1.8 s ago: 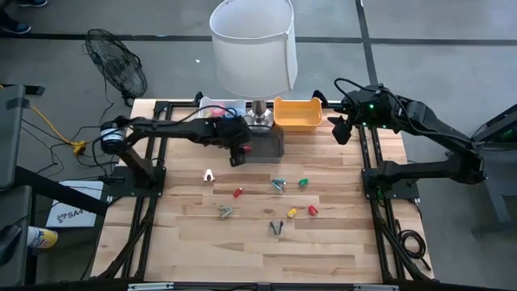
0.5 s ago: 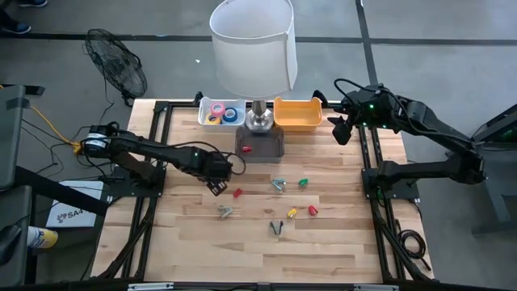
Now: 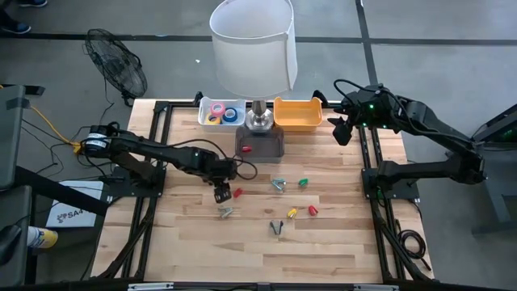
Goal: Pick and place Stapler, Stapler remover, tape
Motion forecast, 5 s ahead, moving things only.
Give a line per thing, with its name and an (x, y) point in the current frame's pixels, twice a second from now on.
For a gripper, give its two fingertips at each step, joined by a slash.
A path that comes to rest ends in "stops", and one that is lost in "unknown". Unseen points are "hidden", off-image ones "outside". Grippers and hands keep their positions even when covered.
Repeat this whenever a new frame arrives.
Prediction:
small red stapler: (238, 192) (238, 192) hidden hidden hidden hidden (250, 182) (250, 169) (250, 152) (252, 150) (254, 154)
robot's left gripper: (225, 178)/(228, 188) (233, 180)/(236, 190) (235, 179)/(241, 190) (236, 186)/(242, 197) (234, 190)/(239, 198) (237, 191)/(238, 194) (246, 187)/(247, 190) (252, 153)/(253, 155) (245, 139)/(245, 141) (246, 144)/(247, 148) (235, 138)/(239, 149)

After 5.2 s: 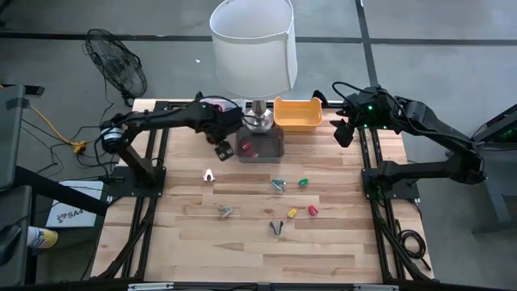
robot's left gripper: (219, 137)/(224, 147) (200, 156)/(208, 164) (200, 171)/(209, 177) (204, 164)/(214, 167) (203, 165)/(214, 167) (204, 169)/(215, 170) (200, 175)/(212, 178) (201, 178)/(213, 180) (202, 181)/(211, 182) (202, 180)/(206, 182) (201, 177)/(204, 180)

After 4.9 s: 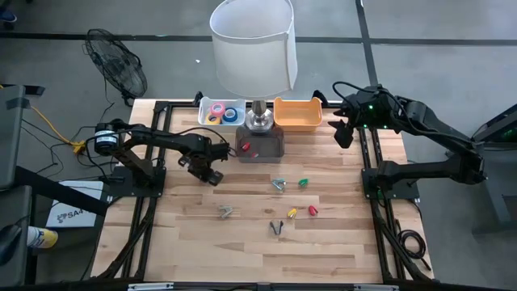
pale pink staple remover: hidden hidden (218, 167) (227, 162) (235, 158) (237, 158) (238, 158) (239, 157) (241, 155) (241, 155) (245, 153)
robot's left gripper: (201, 177)/(205, 180) (202, 175)/(204, 179) (211, 173)/(212, 177) (224, 165)/(225, 170) (234, 159)/(234, 164) (234, 160)/(234, 165) (235, 160)/(234, 165) (238, 159)/(237, 164) stops
robot's right gripper: (329, 123)/(333, 115) (318, 132)/(320, 123) (300, 137)/(302, 128) (274, 153)/(273, 143) (249, 162)/(248, 152) (243, 158)/(243, 148) (242, 158)/(242, 148) (242, 159)/(242, 149) (244, 160)/(243, 150) stops

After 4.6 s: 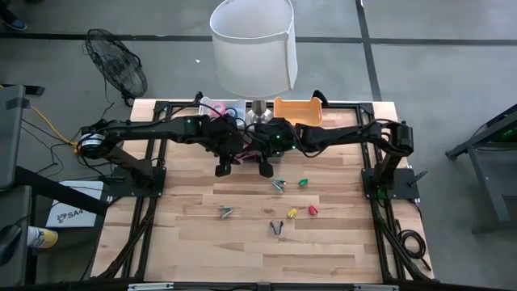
pale pink staple remover: (241, 155) (246, 153) (251, 151) hidden hidden hidden hidden hidden hidden (284, 121) (284, 121)
robot's left gripper: (240, 158)/(240, 163) (240, 157)/(240, 162) (232, 155)/(231, 166) (222, 151)/(222, 162) (223, 149)/(223, 160) stops
robot's right gripper: (243, 158)/(242, 152) (243, 158)/(243, 154) (253, 154)/(254, 150) (286, 127)/(287, 123) (297, 109)/(299, 107) (293, 106)/(297, 105) (285, 108)/(288, 106) (285, 111)/(289, 109) (283, 113)/(289, 110) (284, 111)/(290, 107) (290, 110)/(296, 106)

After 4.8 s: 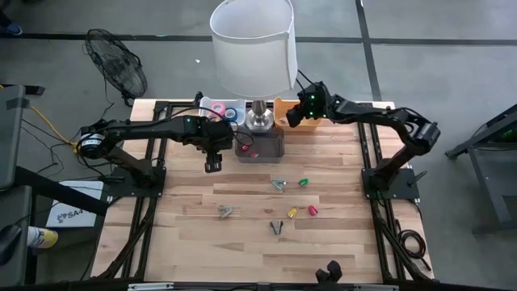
robot's left gripper: (220, 146)/(221, 157) (219, 147)/(221, 157) (212, 149)/(213, 160) (210, 152)/(211, 163) (208, 165)/(208, 176) (215, 184)/(217, 196) (225, 193)/(228, 210) (225, 199)/(228, 217) (225, 202)/(228, 219) stops
robot's right gripper: (288, 110)/(294, 107) (293, 110)/(299, 106) (299, 113)/(305, 108) (305, 113)/(311, 108) (311, 116)/(316, 110) (316, 115)/(321, 109) (316, 119)/(321, 113) stops

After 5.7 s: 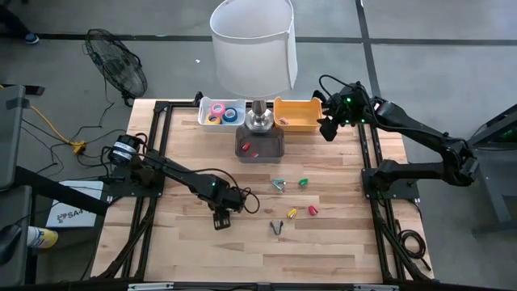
grey staple remover: (226, 211) (226, 210) hidden hidden (278, 138) (278, 138) (278, 138) (280, 132) (289, 117) (296, 108) hidden
robot's left gripper: (222, 206)/(224, 215) (224, 203)/(225, 209) (244, 178)/(244, 184) (267, 140)/(267, 146) (269, 134)/(270, 141) (269, 134)/(270, 141) (269, 135)/(270, 141) (263, 129)/(263, 140) (222, 118)/(224, 132) (205, 123)/(208, 136) (210, 134)/(213, 146)
robot's right gripper: (317, 121)/(322, 114) (311, 127)/(314, 120) (297, 138)/(297, 128) (291, 140)/(290, 129) (277, 145)/(276, 134) (274, 143)/(273, 133) (274, 140)/(273, 136) (276, 137)/(276, 132) (294, 113)/(296, 110) (293, 108)/(296, 106) (292, 113)/(296, 111)

